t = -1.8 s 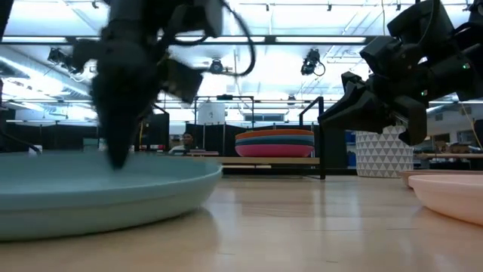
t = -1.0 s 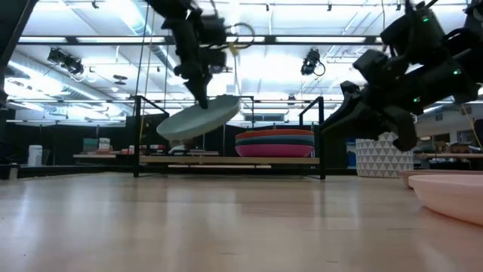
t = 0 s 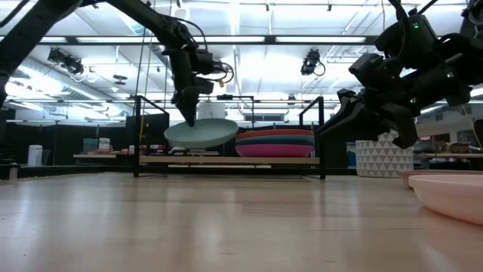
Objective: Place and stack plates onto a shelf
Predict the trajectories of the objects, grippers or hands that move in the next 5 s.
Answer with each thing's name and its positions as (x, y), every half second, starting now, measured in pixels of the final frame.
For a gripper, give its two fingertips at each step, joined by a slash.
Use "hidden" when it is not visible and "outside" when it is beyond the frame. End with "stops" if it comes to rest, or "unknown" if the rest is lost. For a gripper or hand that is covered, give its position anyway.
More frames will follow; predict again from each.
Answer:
pale green plate: (202, 133) (197, 135) (188, 147) (187, 149) stops
orange plate: (453, 180) (453, 180) (453, 180) (453, 180) (453, 180) (453, 180) (453, 180) (453, 180) (453, 180) (449, 172) (439, 153)
robot's left gripper: (192, 126)/(192, 126) (188, 127)/(188, 127) (185, 135)/(187, 135) (191, 144)/(191, 143) (188, 152)/(188, 152) (197, 133)/(200, 129) (234, 140)/(229, 140) (227, 134)/(222, 137) (222, 140)/(216, 142) (192, 151)/(183, 153) (186, 141)/(175, 143)
robot's right gripper: (320, 136)/(317, 134) (321, 137)/(318, 134) (323, 140)/(319, 137) (323, 140)/(319, 137) (323, 139)/(319, 137) (324, 144)/(321, 141) (318, 137)/(316, 135) (343, 154)/(340, 152) (428, 157)/(416, 156) (431, 177)/(419, 174) (400, 177)/(397, 176)

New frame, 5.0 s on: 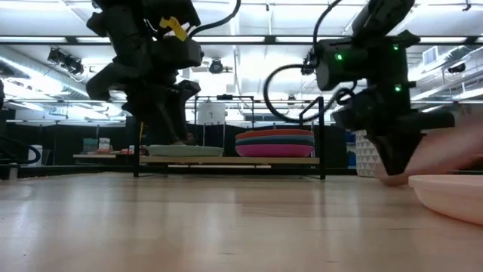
orange plate: (439, 153) (424, 168) (414, 178) (407, 178) (377, 165) (346, 133) (331, 118) (316, 105) (279, 70) (228, 85) (197, 113)
robot's left gripper: (186, 141)/(175, 143) (185, 142)/(174, 144) (177, 146)/(167, 148) (194, 136)/(184, 139) (245, 105)/(232, 114) (281, 111)/(268, 136) (294, 107)/(287, 128) (286, 124)/(284, 130) (254, 87)/(252, 91) (207, 92)/(207, 96) (195, 116)/(196, 119)
robot's right gripper: (400, 177)/(397, 176) (404, 165)/(401, 164) (409, 168)/(402, 166) (422, 182)/(416, 179) (435, 173)/(435, 172) (410, 128)/(408, 128) (393, 115)/(392, 115) (381, 94)/(370, 96) (375, 46)/(363, 51) (375, 79)/(364, 81) (374, 76)/(362, 78)

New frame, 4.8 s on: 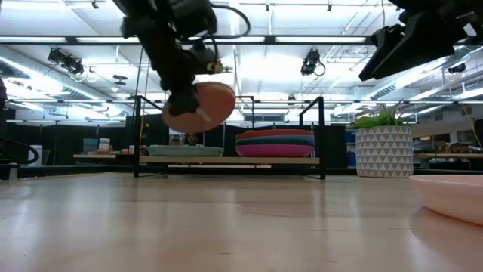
orange plate: (199, 107) (194, 122) (188, 137) (186, 143) stops
robot's left gripper: (194, 108)/(195, 111) (193, 121)/(193, 124) (180, 131)/(179, 137) (187, 136)/(185, 143) (194, 118)/(195, 124) (195, 128)/(195, 135) (167, 123)/(166, 116) (55, 112)/(64, 104) outside outside outside
robot's right gripper: (375, 77)/(363, 79) (380, 77)/(366, 80) (380, 77)/(366, 80) (382, 76)/(368, 80) (384, 101)/(369, 100) (386, 103)/(371, 102) (379, 102)/(363, 99) (349, 85)/(342, 84) (360, 78)/(345, 80) (374, 72)/(353, 75) (375, 68)/(353, 72)

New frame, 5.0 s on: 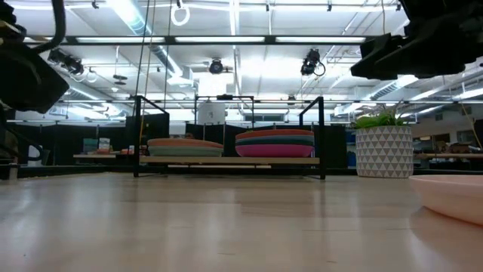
beige plate: hidden hidden hidden (210, 121) (197, 129) (183, 137) (184, 140) (185, 141) (187, 141) stops
robot's left gripper: outside (157, 78)/(158, 77) (228, 91)/(228, 91) (198, 119)/(198, 119) (179, 120)/(179, 120) (168, 139)/(167, 139) (180, 139)/(178, 139) (185, 133)/(184, 134) (200, 143)/(199, 142) (199, 143)/(198, 142) (207, 132)/(206, 131)
robot's right gripper: (375, 68)/(353, 72) (371, 75)/(352, 78) (347, 82)/(338, 81) (344, 82)/(337, 84) (342, 84)/(337, 84) (342, 84)/(336, 84) (343, 85)/(337, 84) (340, 90)/(335, 89) (338, 97)/(333, 94) stops

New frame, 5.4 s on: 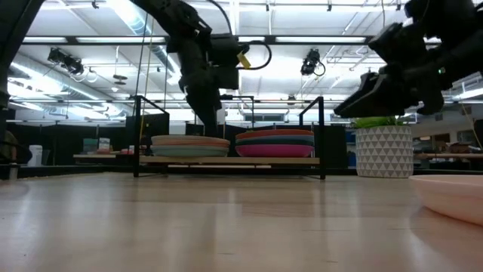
robot's left gripper: (216, 135)/(215, 134) (226, 132)/(225, 131) (233, 141)/(232, 140) (237, 136)/(231, 133) (226, 125)/(224, 127) (226, 128)/(228, 130) (217, 137)/(219, 139) (230, 128)/(232, 130) (227, 138)/(230, 140) (231, 130)/(233, 133) (232, 133)/(234, 135)
robot's right gripper: (339, 114)/(334, 111) (348, 125)/(342, 124) (356, 120)/(349, 122) (359, 126)/(351, 128) (396, 146)/(378, 147) (416, 142)/(396, 140) (413, 146)/(395, 143) (408, 143)/(391, 140) (408, 140)/(390, 138) (404, 139)/(387, 136) (450, 146)/(420, 146)

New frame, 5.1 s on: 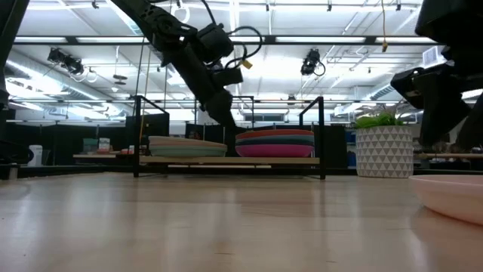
light pink plate: (466, 198) (466, 198) (466, 198) (466, 198) (466, 198) (466, 198) (466, 198) (459, 187) (438, 155) (417, 123) (412, 98)
robot's left gripper: (236, 131)/(237, 133) (242, 129)/(242, 131) (243, 128)/(242, 131) (242, 129)/(242, 131) (242, 129)/(241, 132) (240, 131)/(239, 133) (234, 127)/(234, 129) (230, 132)/(226, 132) (249, 107)/(239, 109) (283, 105)/(260, 122) (323, 104)/(302, 133)
robot's right gripper: (457, 146)/(425, 145) (410, 170)/(394, 167) (371, 171)/(366, 169) (366, 168)/(362, 167) (366, 168)/(362, 167) (409, 180)/(398, 182) (448, 155)/(426, 160) (480, 201)/(454, 198) (422, 178)/(421, 178) (387, 138)/(387, 139) (366, 129)/(366, 129)

